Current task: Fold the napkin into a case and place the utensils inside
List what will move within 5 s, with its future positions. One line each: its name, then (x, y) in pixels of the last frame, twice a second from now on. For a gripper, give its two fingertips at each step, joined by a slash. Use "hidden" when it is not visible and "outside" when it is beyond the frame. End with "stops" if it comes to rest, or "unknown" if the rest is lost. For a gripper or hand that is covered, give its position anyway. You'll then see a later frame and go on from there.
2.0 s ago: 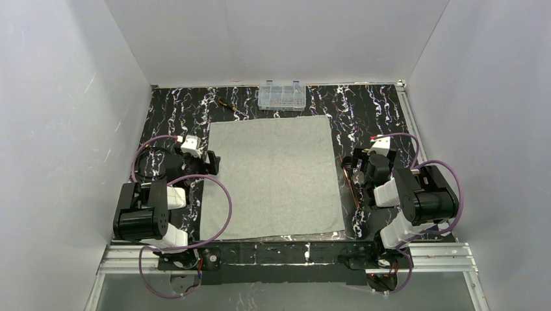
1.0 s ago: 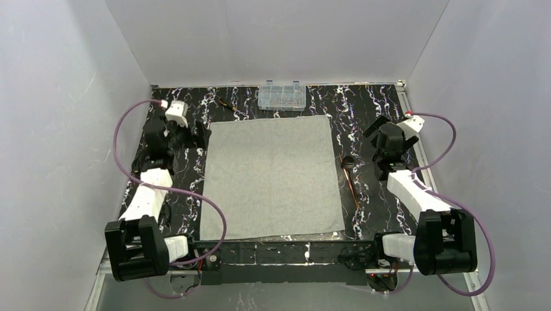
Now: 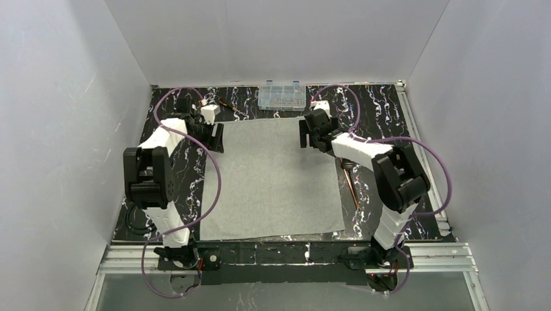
grey cloth napkin: (271, 178) (273, 178) (276, 178) (278, 177) (278, 177) (277, 176) (277, 176) (277, 176) (278, 175) (281, 172) (283, 168)
left gripper: (221, 152)/(211, 149) (221, 156)/(213, 152) (224, 160)/(215, 157) (227, 166)/(217, 161) (226, 168)/(215, 163) (223, 170)/(213, 165) (212, 192)/(202, 187) (210, 216)/(202, 212) (214, 214)/(209, 212) (215, 194)/(212, 192) (213, 169)/(209, 167)
right gripper: (302, 147)/(313, 148) (306, 150)/(315, 151) (306, 144)/(315, 145) (304, 137)/(314, 137) (298, 137)/(308, 137) (292, 139)/(302, 140) (300, 158)/(311, 158) (311, 178)/(322, 177) (312, 193)/(324, 191) (307, 206)/(319, 203) (299, 216)/(310, 208)

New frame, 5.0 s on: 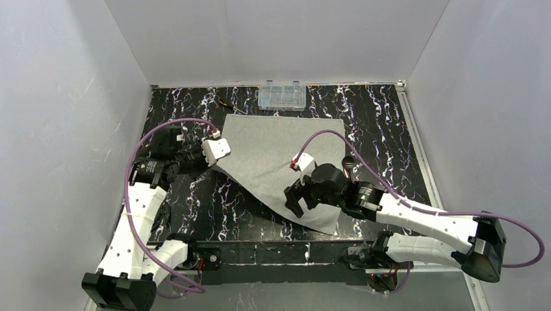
grey cloth napkin: (283, 168) (283, 168) (283, 165) (270, 165) (236, 165) (238, 170) (257, 164) (264, 161) (265, 166) stops
left gripper: (213, 167)/(209, 165) (213, 167)/(209, 165) (211, 157)/(208, 155) (189, 137)/(185, 135) (130, 96)/(126, 96) (167, 93)/(164, 93) (211, 98)/(208, 97) (234, 90)/(229, 90) (240, 91)/(229, 97) (232, 166)/(221, 173) (234, 186)/(222, 192)
right gripper: (299, 216)/(309, 208) (276, 222)/(286, 223) (277, 219)/(283, 219) (276, 196)/(280, 197) (275, 150)/(278, 149) (294, 131)/(298, 130) (309, 131)/(312, 131) (312, 133)/(315, 133) (310, 124)/(315, 124) (307, 128)/(315, 128) (295, 152)/(306, 150)

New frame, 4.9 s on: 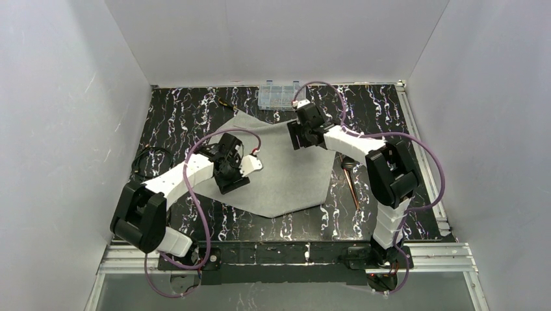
grey cloth napkin: (265, 166) (269, 168) (272, 170) (274, 170) (275, 170) (276, 170) (281, 174) stops
slim copper utensil: (350, 186) (352, 193) (354, 200) stops
left gripper: (234, 187)/(222, 193) (233, 177)/(223, 182) (232, 167)/(223, 172) (226, 168)/(215, 173) (236, 171)/(227, 177) (235, 180)/(226, 185) (228, 178)/(220, 182) (233, 159)/(224, 165) (231, 161)/(222, 167) (232, 163)/(225, 167) (232, 157)/(226, 160)
right gripper: (295, 149)/(306, 147) (296, 174)/(307, 171) (298, 198)/(309, 196) (282, 157)/(293, 154) (267, 138)/(277, 136) (276, 144)/(285, 143) (299, 164)/(307, 163) (301, 153)/(310, 153) (292, 139)/(302, 138) (297, 139)/(304, 139) (299, 136)/(306, 136)

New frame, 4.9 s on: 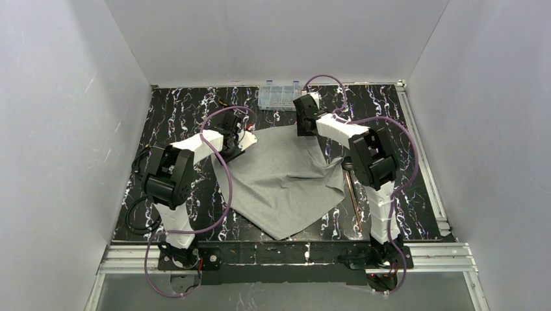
left gripper: (232, 157)/(226, 161) (231, 152)/(224, 156) (229, 152)/(222, 156) (228, 155)/(221, 159) (229, 153)/(222, 157) (230, 147)/(223, 152) (231, 141)/(224, 146) (234, 139)/(227, 144) (234, 136)/(228, 140) (237, 140)/(230, 146) (242, 147)/(235, 155)
right gripper: (300, 136)/(307, 136) (293, 135)/(301, 135) (292, 134)/(299, 134) (303, 130)/(310, 130) (310, 126)/(317, 126) (314, 123)/(321, 123) (317, 121)/(325, 121) (310, 131)/(319, 131) (301, 131)/(311, 131) (303, 127)/(313, 128) (308, 124)/(319, 125)

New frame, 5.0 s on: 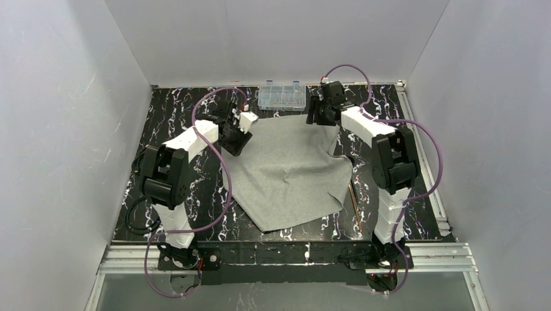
grey cloth napkin: (284, 169) (285, 169) (281, 167) (281, 167) (280, 167) (278, 167) (276, 168) (275, 170) (274, 168) (275, 164) (275, 162)
left gripper: (243, 148)/(235, 155) (240, 159)/(232, 166) (234, 148)/(225, 156) (231, 189)/(219, 194) (233, 208)/(220, 211) (236, 206)/(223, 208) (236, 203)/(223, 204) (236, 200)/(222, 200) (245, 203)/(231, 203) (262, 210)/(248, 212) (269, 219)/(256, 221)
right gripper: (308, 124)/(319, 125) (289, 156)/(300, 155) (283, 151)/(294, 150) (301, 163)/(312, 161) (315, 188)/(324, 185) (322, 202)/(330, 200) (326, 200)/(332, 198) (330, 198)/(335, 197) (331, 186)/(336, 187) (329, 167)/(334, 168) (328, 155)/(333, 155)

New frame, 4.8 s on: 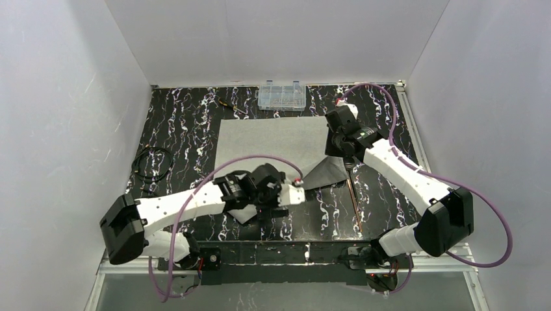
grey cloth napkin: (275, 162) (275, 162) (275, 162) (276, 160) (278, 157) (281, 154) (283, 151) (283, 148) stops
left gripper: (273, 216)/(260, 218) (260, 226)/(248, 226) (252, 231)/(241, 229) (246, 226)/(238, 224) (240, 210)/(236, 208) (241, 180)/(237, 180) (242, 155)/(238, 155) (243, 141)/(240, 141) (244, 137)/(241, 137) (243, 138)/(237, 139) (237, 156)/(227, 158)
right gripper: (328, 155)/(332, 155) (329, 155)/(333, 155) (330, 155)/(334, 155) (332, 156)/(336, 157) (334, 156)/(338, 157) (336, 151)/(340, 152) (335, 144)/(339, 144) (332, 134)/(337, 134) (330, 127)/(334, 127) (325, 123)/(331, 124) (323, 124)/(331, 125)

